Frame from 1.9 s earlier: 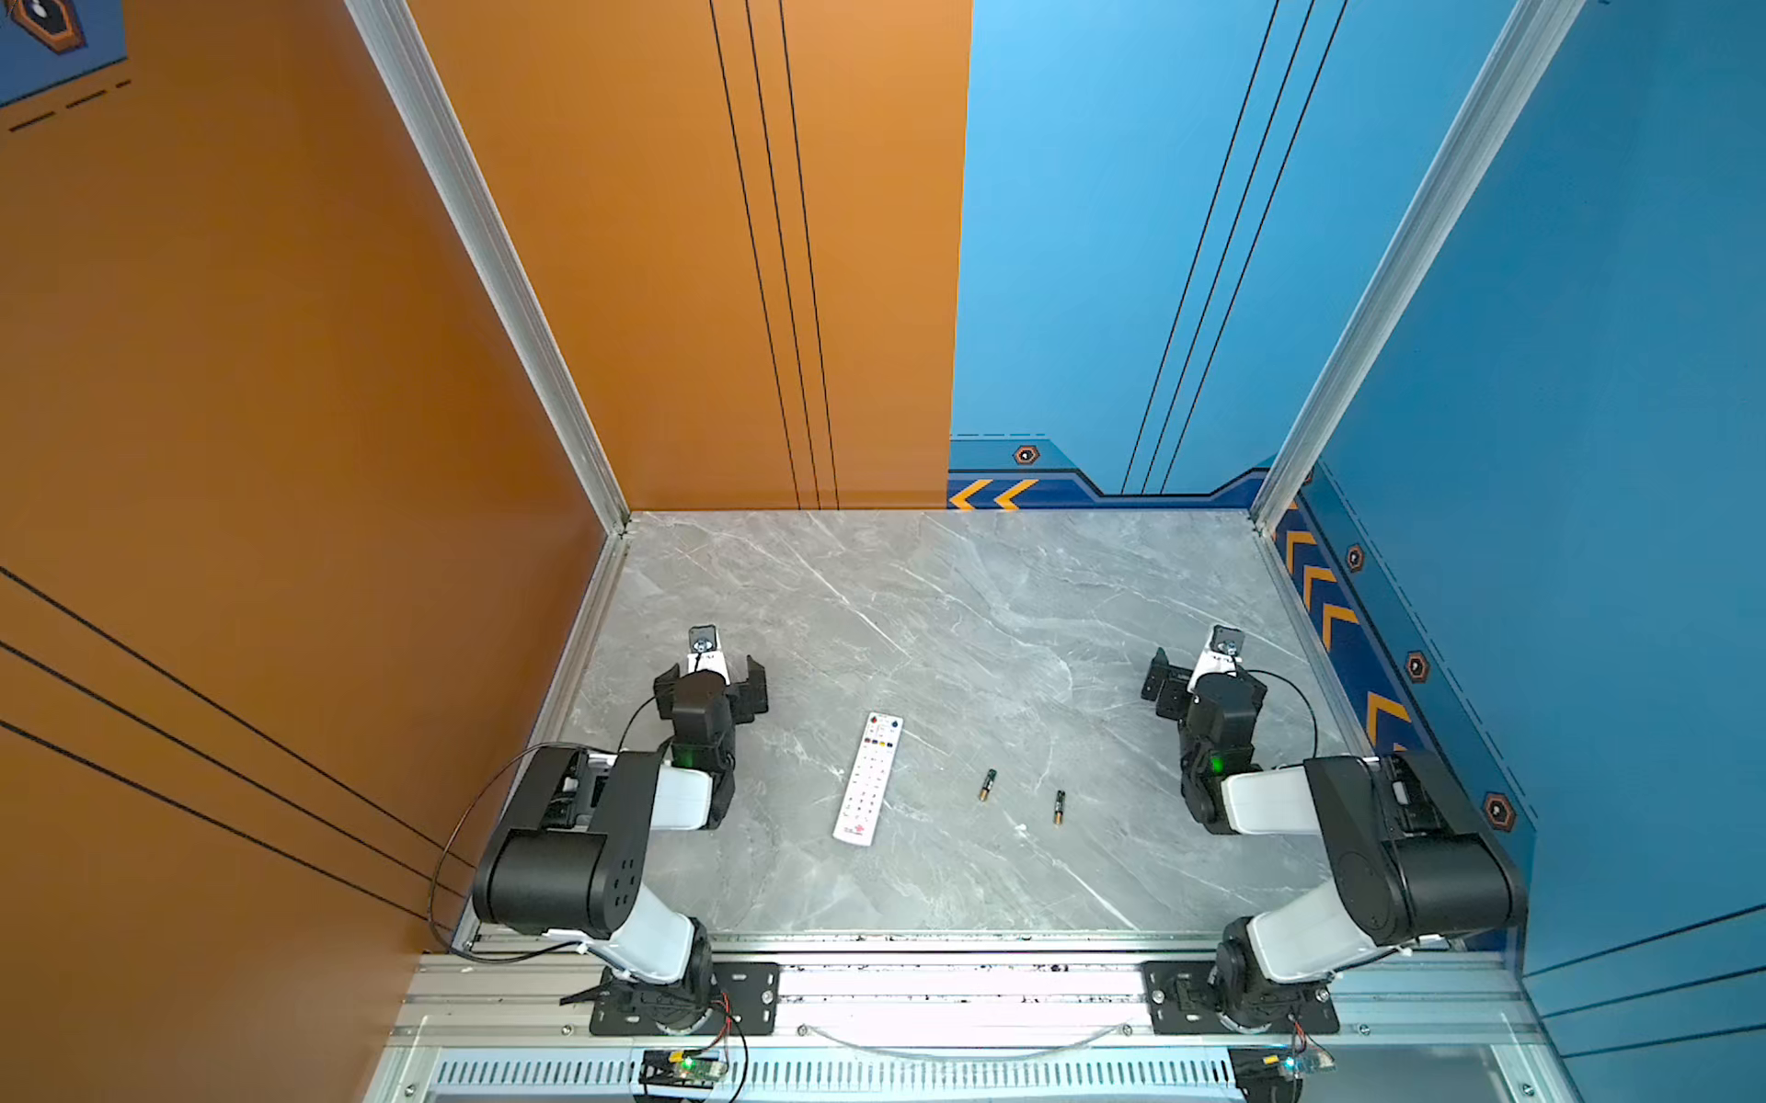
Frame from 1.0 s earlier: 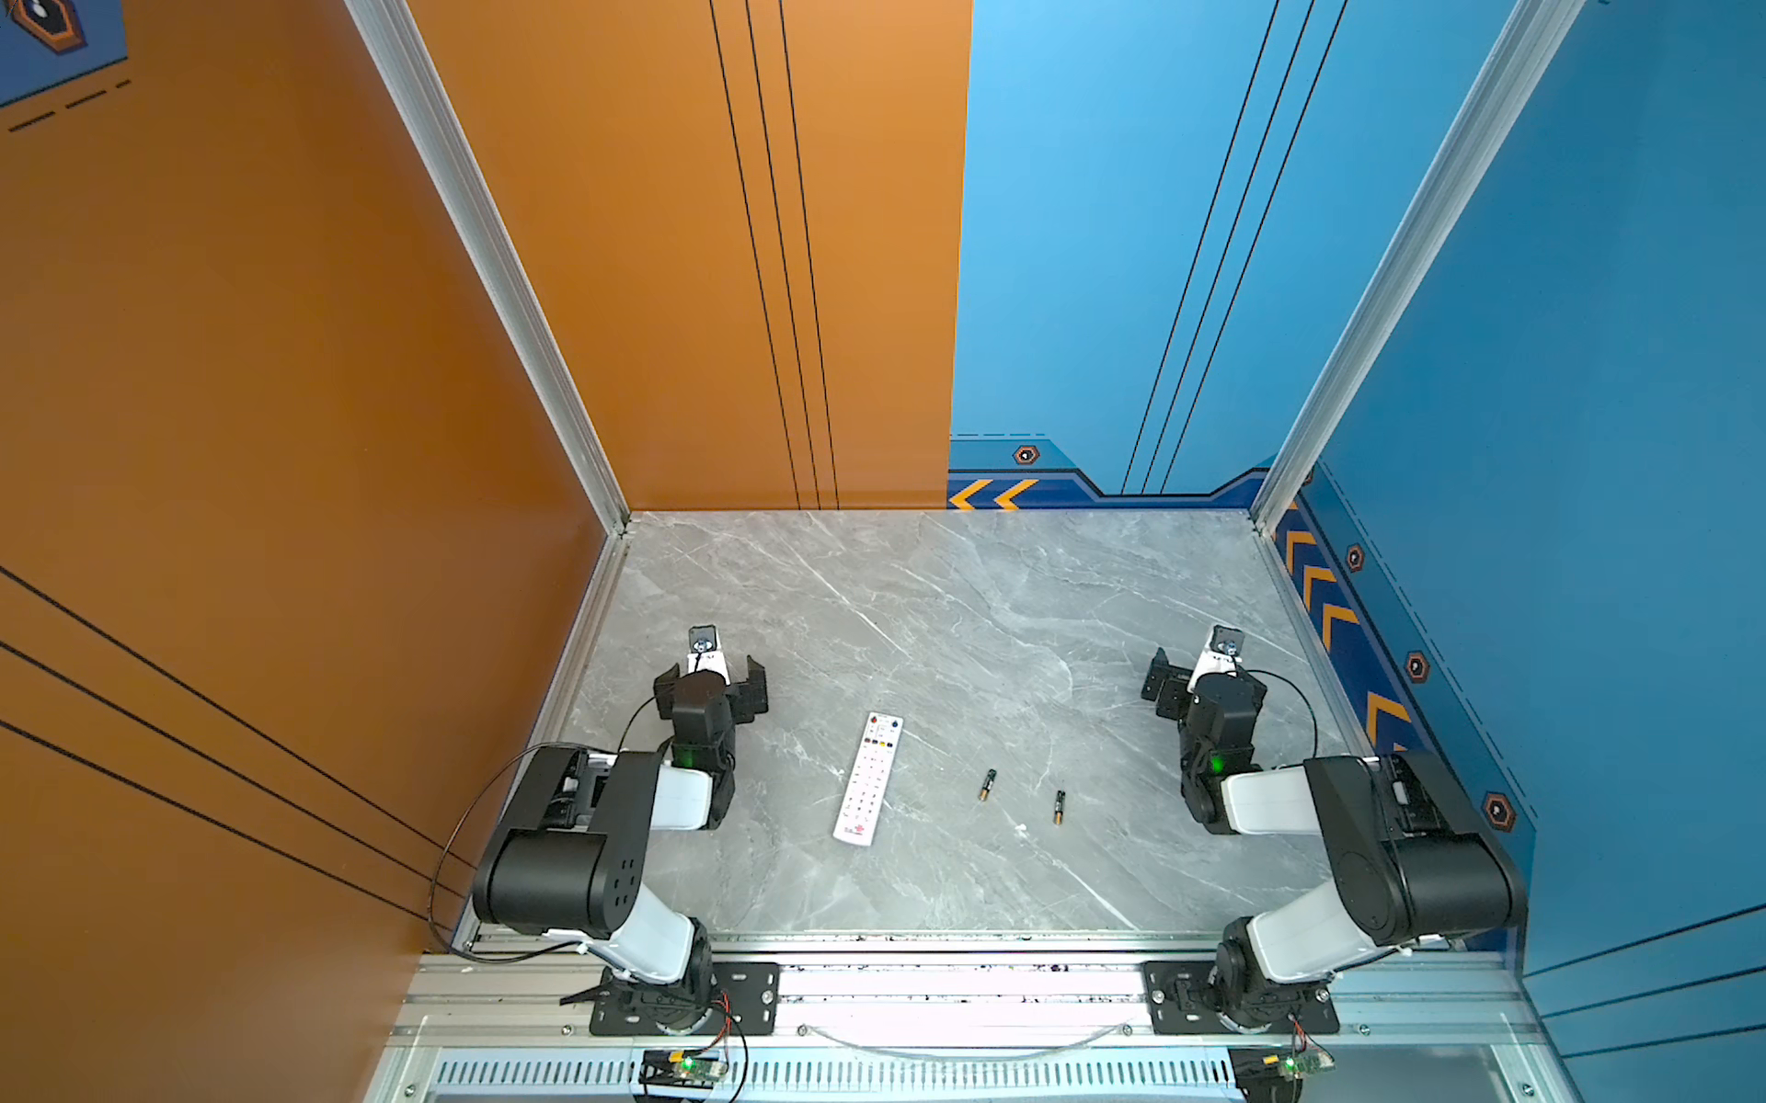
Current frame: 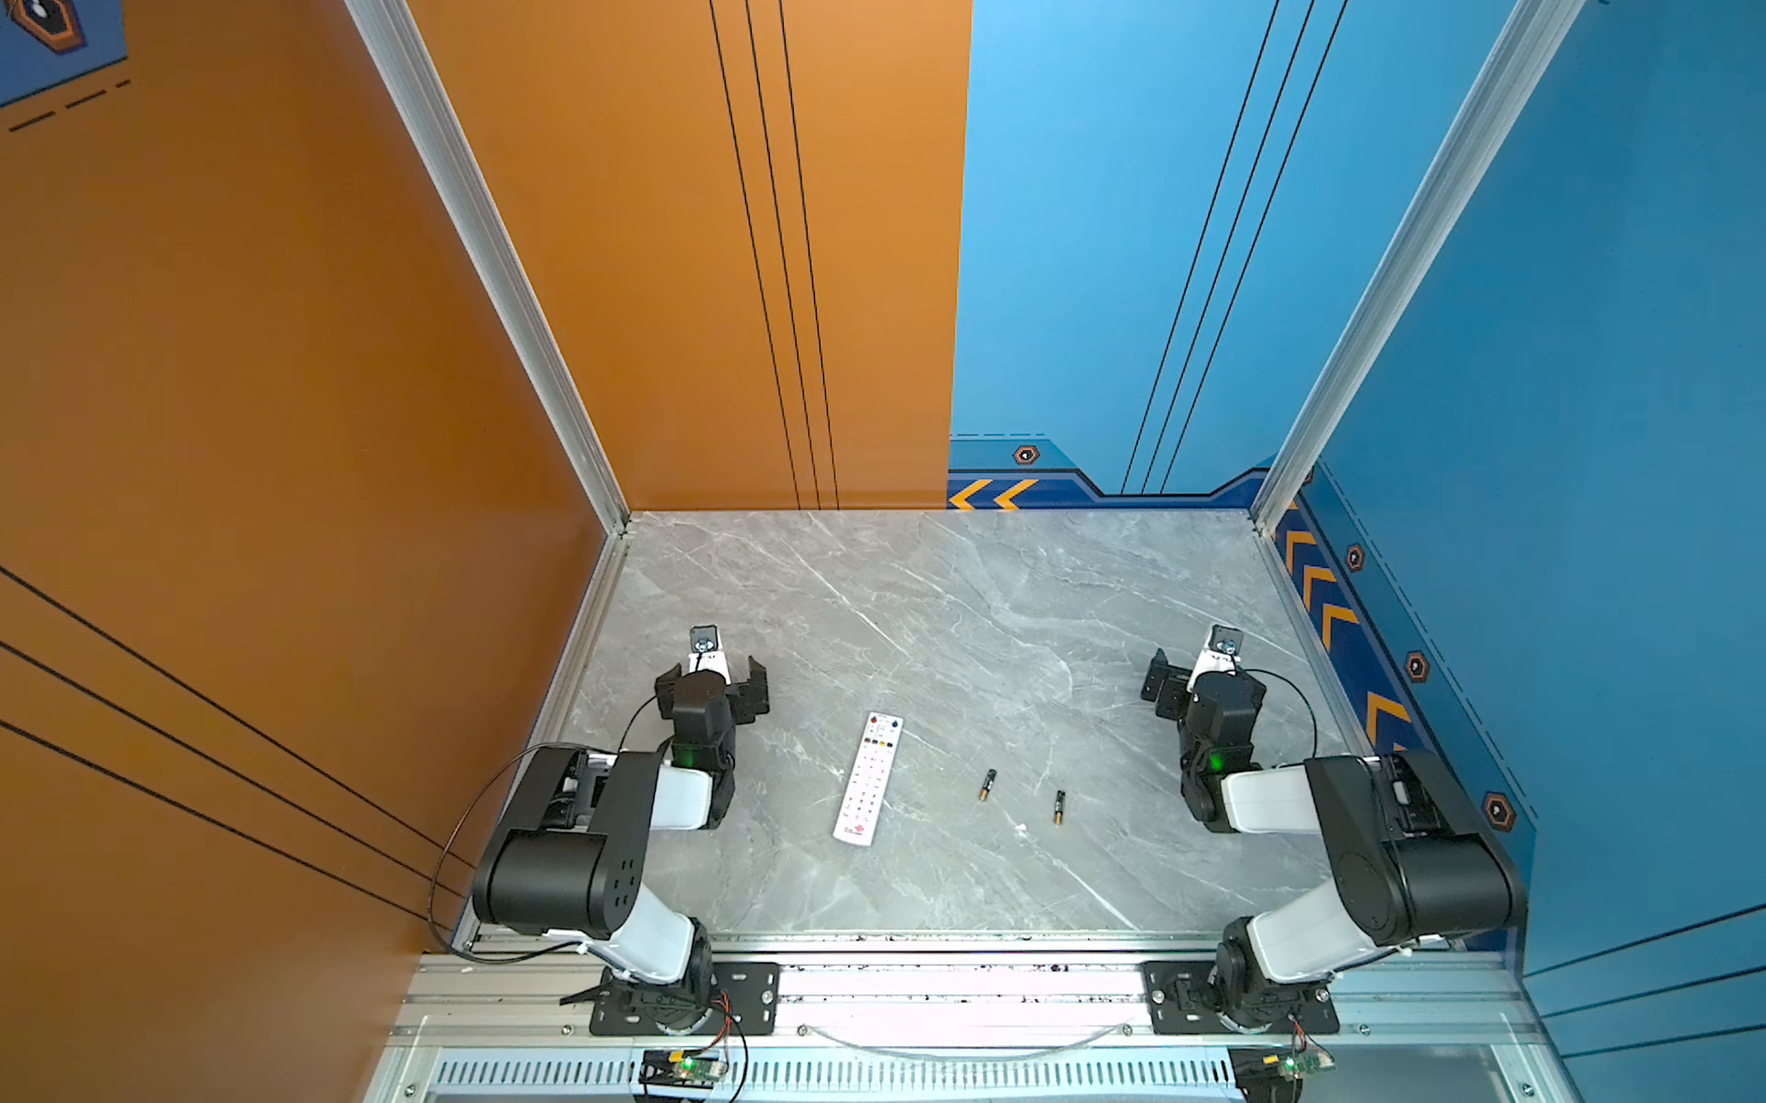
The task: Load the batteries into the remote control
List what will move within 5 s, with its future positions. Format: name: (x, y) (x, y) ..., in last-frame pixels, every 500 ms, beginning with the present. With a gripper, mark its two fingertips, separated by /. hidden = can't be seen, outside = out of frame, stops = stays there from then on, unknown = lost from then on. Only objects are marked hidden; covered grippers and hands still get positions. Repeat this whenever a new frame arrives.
robot's left gripper: (683, 667)/(750, 661) (659, 643)/(731, 633) (667, 645)/(740, 629) (740, 661)/(811, 652) (796, 681)/(864, 678) (819, 691)/(885, 692) (841, 713)/(908, 722) (847, 729)/(906, 740) (859, 734)/(902, 741) (865, 735)/(898, 740) (864, 704)/(898, 708)
robot's right gripper: (1163, 654)/(1234, 670) (1168, 619)/(1242, 635) (1141, 618)/(1217, 635) (1092, 665)/(1167, 669) (1068, 684)/(1141, 683) (1058, 700)/(1130, 696) stops

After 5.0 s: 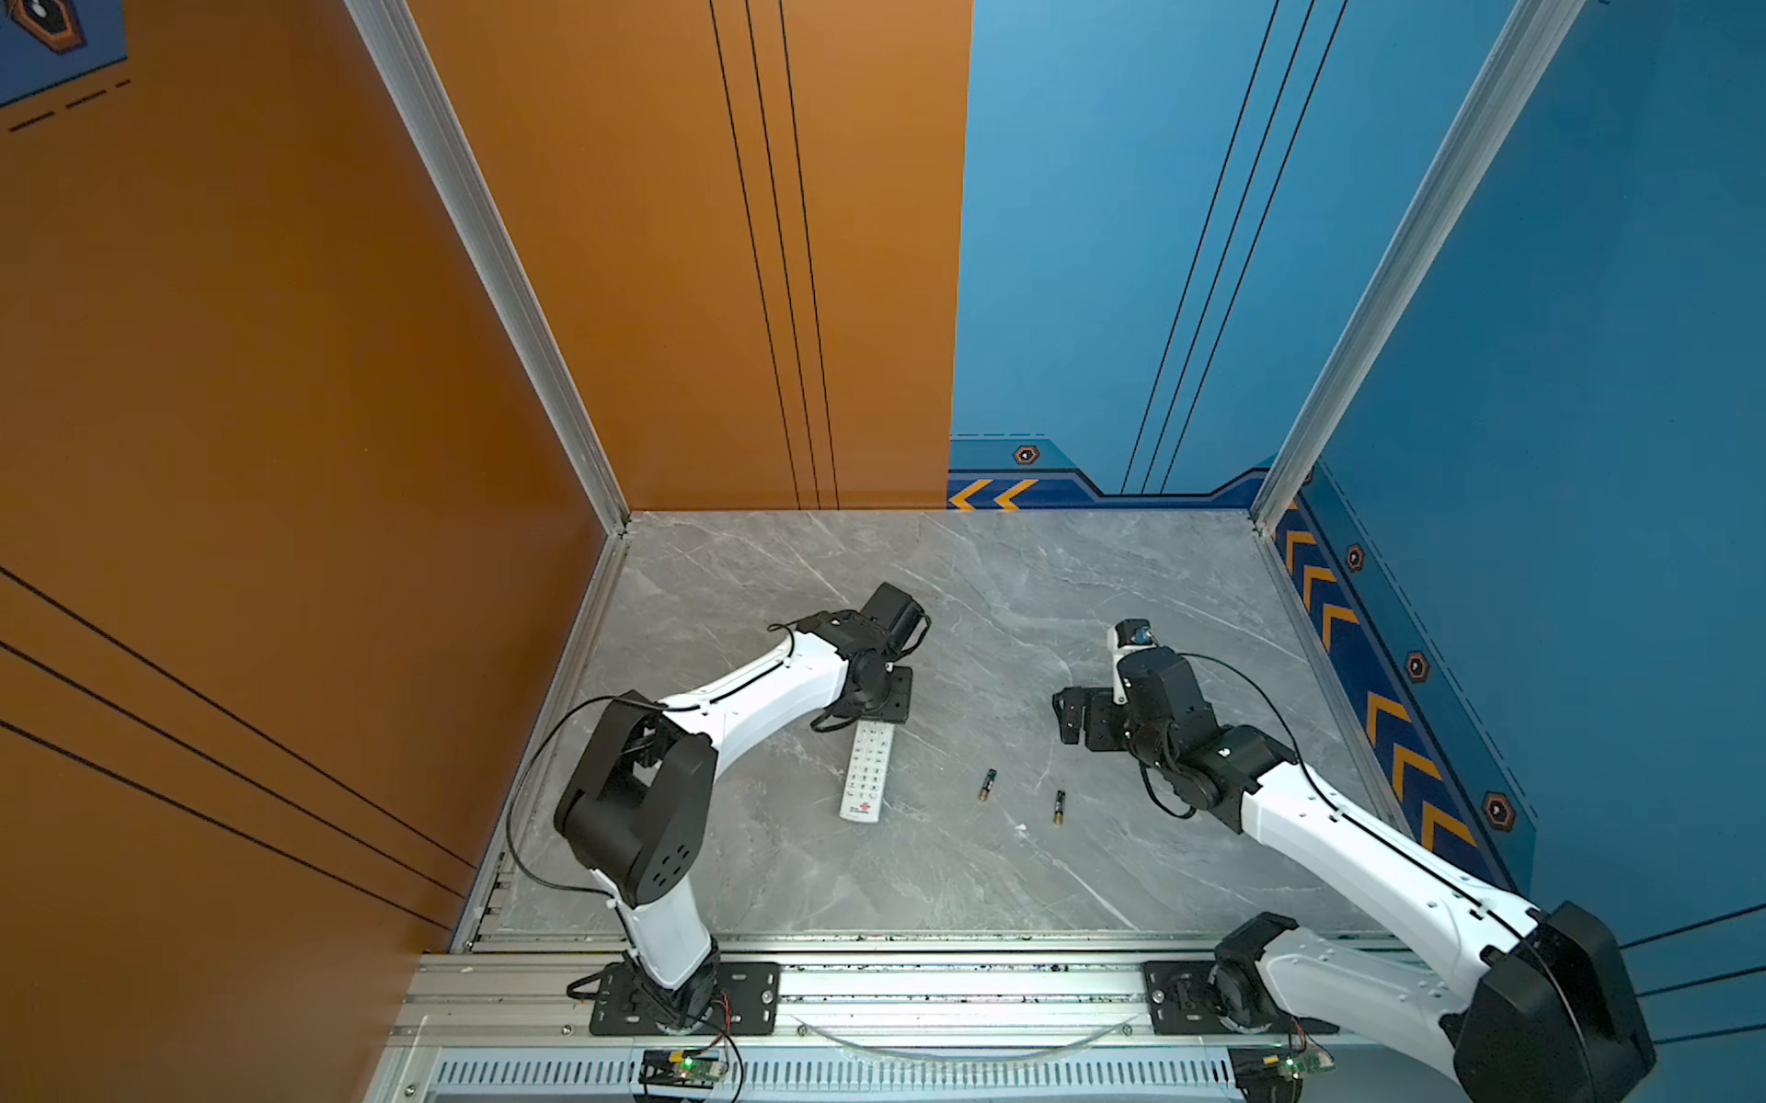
white remote control: (872, 753) (879, 704) (895, 676) (911, 668) (918, 668) (922, 669) stops
robot's left gripper: (864, 704)/(898, 708) (865, 657)/(896, 655) (881, 624)/(905, 623) (903, 610)/(921, 613) (913, 607)/(926, 611) (919, 609)/(931, 613) (920, 610)/(932, 615) (922, 610)/(933, 615) (924, 608)/(935, 614) (912, 602)/(937, 610) (890, 607)/(938, 617)
robot's right gripper: (1058, 700)/(1127, 700) (1011, 697)/(1057, 687) (975, 716)/(998, 689) (945, 728)/(963, 699) (926, 724)/(937, 694) (915, 721)/(922, 695) (912, 720)/(916, 698) (911, 721)/(913, 702) (911, 718)/(913, 705) (917, 720)/(923, 705) (919, 718)/(936, 701)

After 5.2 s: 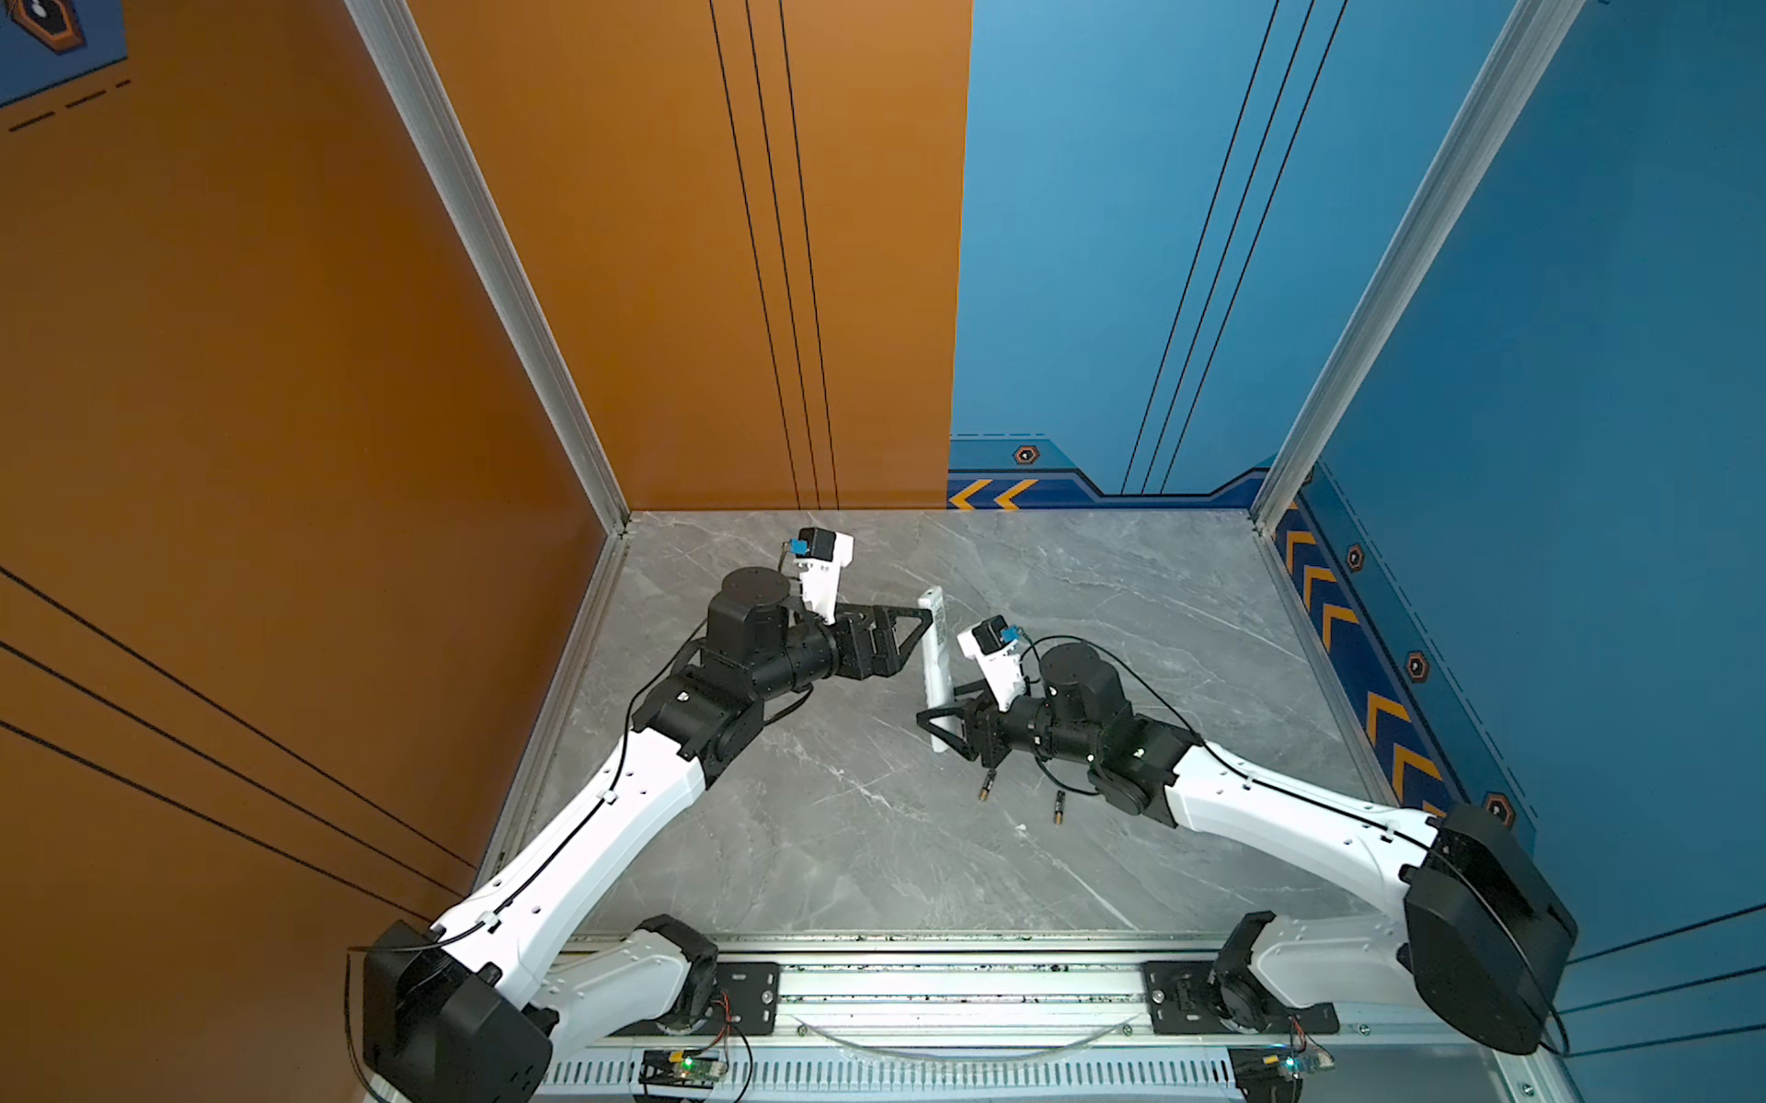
white remote control: (935, 670) (938, 667) (937, 665) (935, 665) (932, 665) (925, 666) (913, 674) (910, 683) (912, 694) stops
robot's left gripper: (877, 612)/(930, 618) (889, 611)/(936, 614) (905, 611)/(946, 613) (920, 608)/(952, 608) (930, 608)/(946, 608) (926, 607)/(938, 608) (915, 616)/(925, 617) (916, 621)/(926, 622) (927, 636)/(936, 638) stops
robot's right gripper: (923, 715)/(942, 699) (923, 711)/(946, 695) (922, 706)/(948, 690) (920, 707)/(946, 691) (917, 707)/(944, 691) (915, 708)/(942, 692) (891, 730)/(938, 686) (911, 765)/(949, 698) (929, 807)/(949, 725) (916, 804)/(933, 718) (908, 801)/(924, 717)

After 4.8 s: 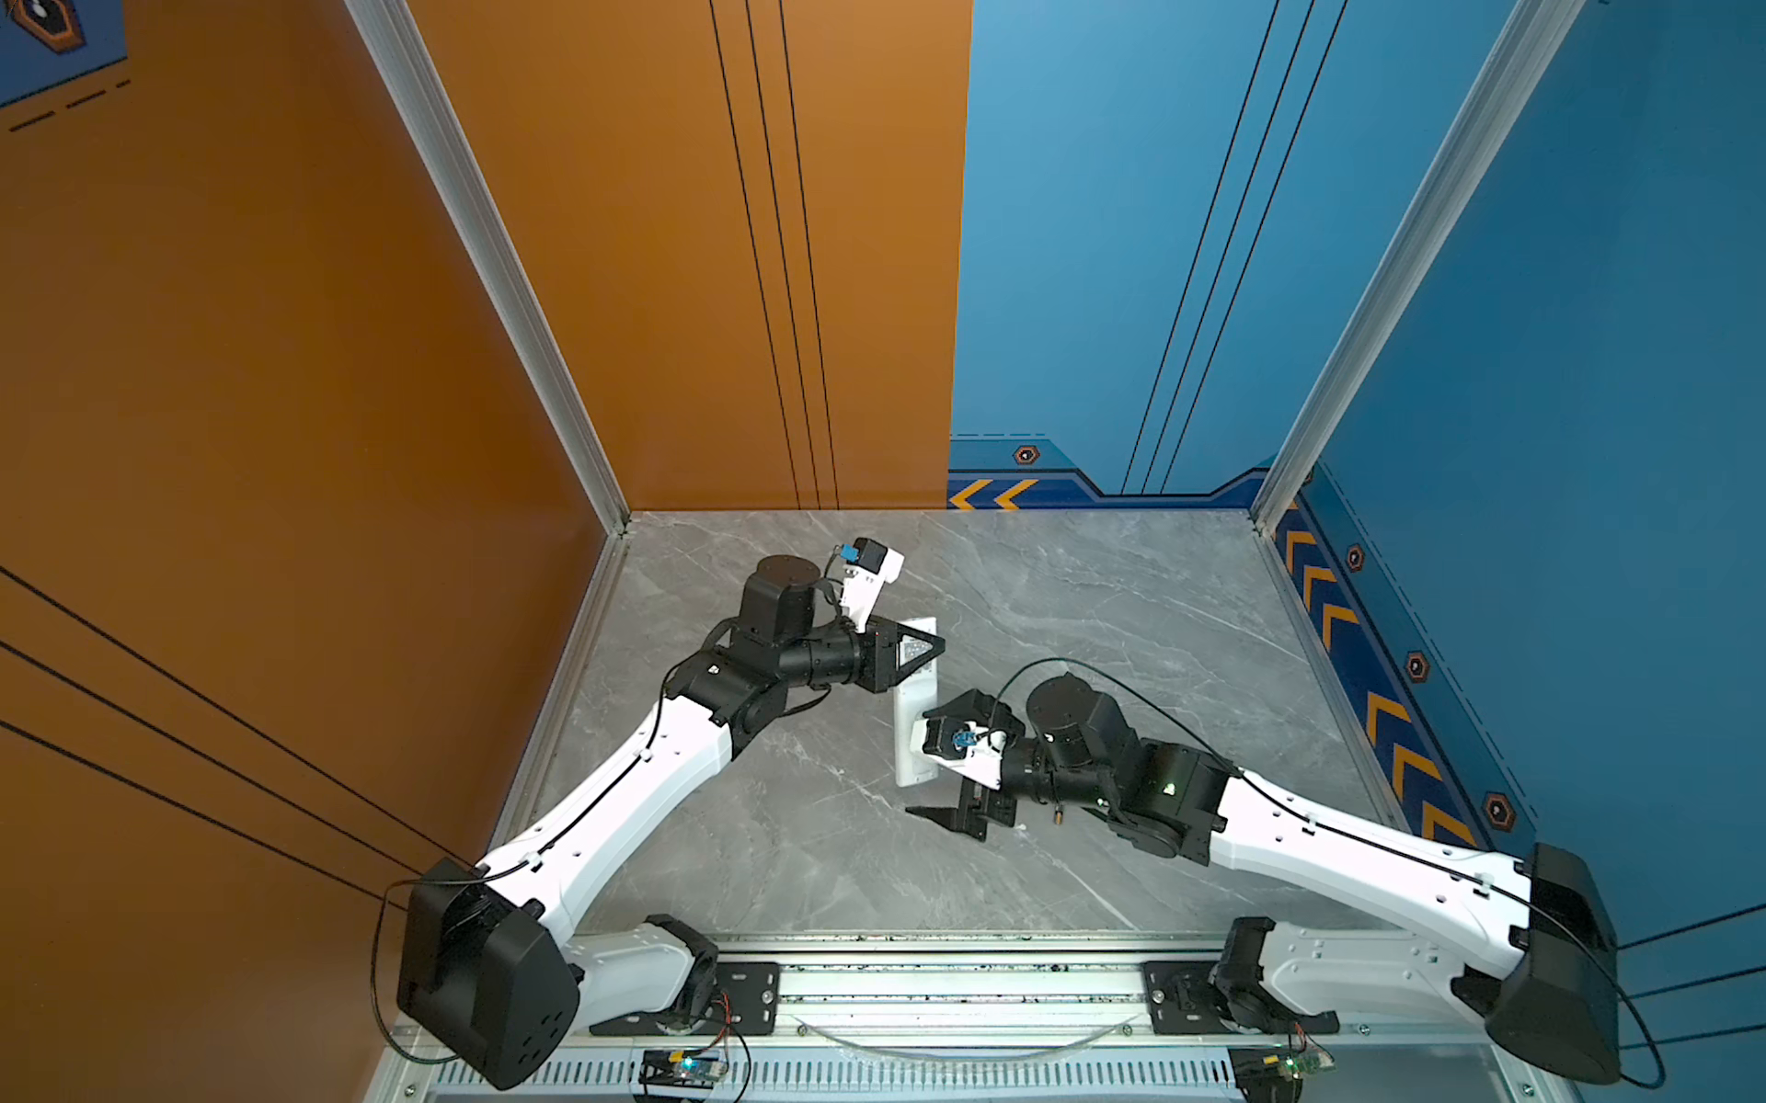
white remote control: (916, 700) (915, 704) (913, 705) (910, 707) (908, 709) (907, 714) (905, 723) stops
robot's left gripper: (934, 643)/(942, 646) (934, 645)/(942, 647) (930, 646)/(938, 648) (930, 646)/(938, 649) (930, 654)/(937, 656) (929, 657)/(937, 660) (927, 666)/(935, 668) stops
robot's right gripper: (910, 804)/(925, 719) (905, 801)/(920, 717) (896, 805)/(909, 721) (898, 803)/(911, 721) (903, 807)/(915, 726) (900, 812)/(911, 732) (899, 822)/(909, 742) (902, 832)/(908, 755) (904, 837)/(909, 763) (907, 840)/(911, 768) (915, 854)/(918, 780)

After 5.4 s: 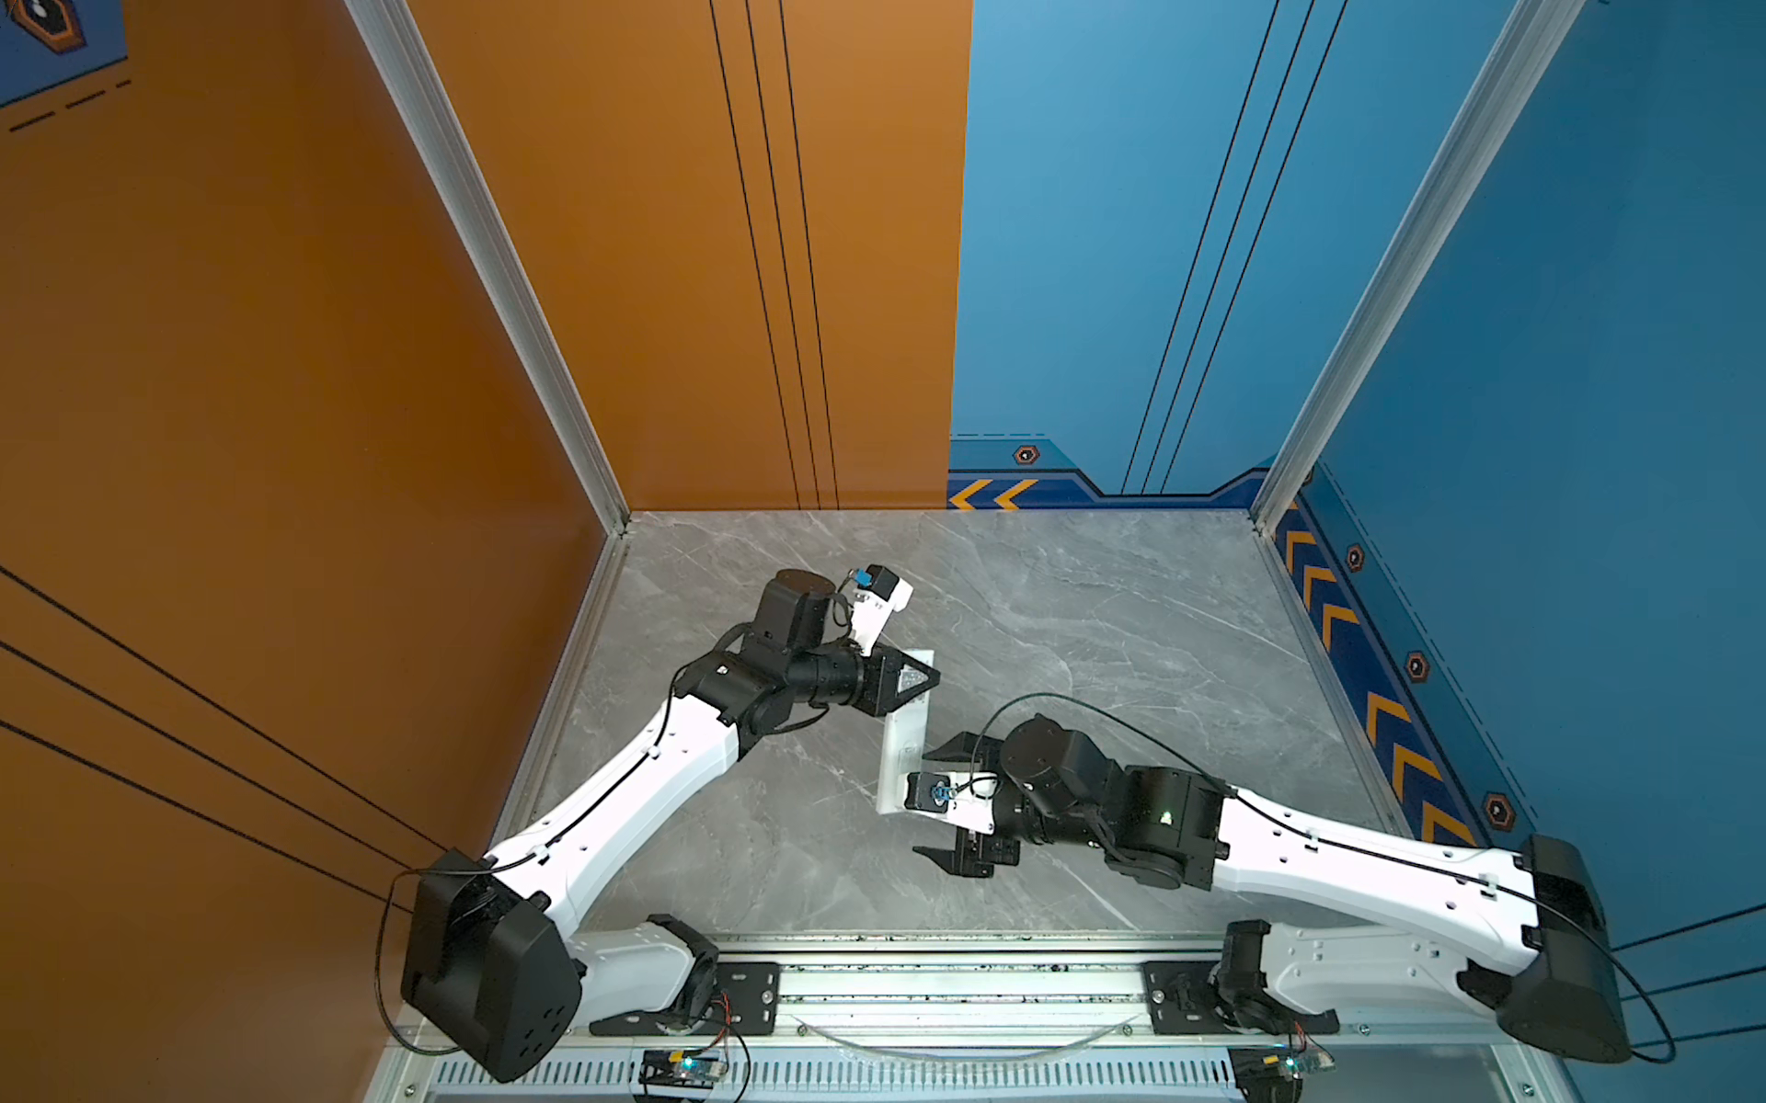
robot's left gripper: (929, 676)/(938, 679) (931, 677)/(940, 681) (932, 678)/(940, 681) (932, 678)/(940, 681) (932, 678)/(940, 682) (931, 679)/(939, 683) (931, 679)/(939, 683) (930, 679)/(939, 682) (931, 678)/(940, 681) (932, 675)/(940, 678) (893, 660)/(903, 660)
robot's right gripper: (917, 843)/(926, 760) (907, 837)/(917, 755) (900, 832)/(910, 749) (899, 830)/(909, 750) (899, 832)/(908, 753) (899, 834)/(907, 756) (901, 833)/(909, 756) (901, 834)/(909, 756) (900, 837)/(910, 752) (899, 826)/(917, 736) (912, 783)/(952, 707)

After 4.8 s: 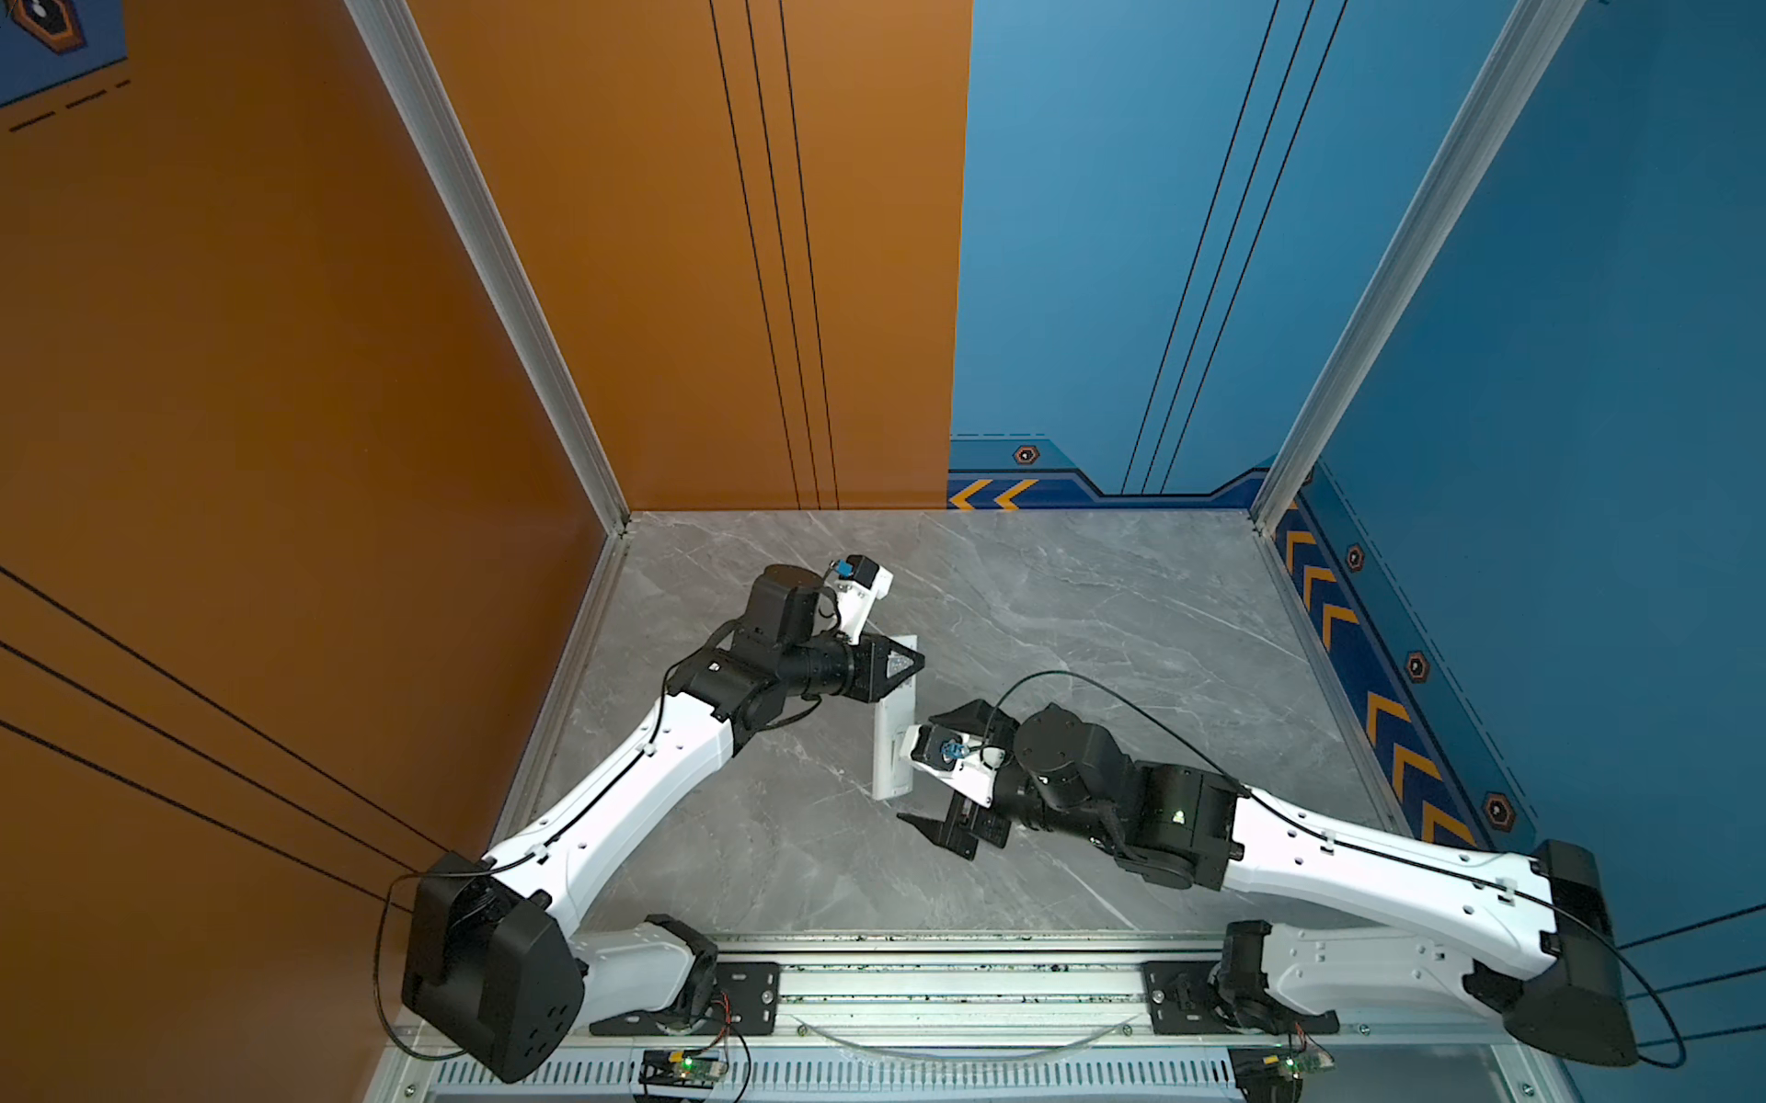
robot's left gripper: (913, 661)/(922, 662) (889, 653)/(898, 652) (872, 648)/(882, 645) stops
robot's right gripper: (903, 810)/(932, 723) (936, 733)/(991, 683) (945, 720)/(1001, 690) (918, 722)/(969, 697) (893, 720)/(940, 701) (889, 724)/(923, 711) (885, 722)/(909, 712) stops

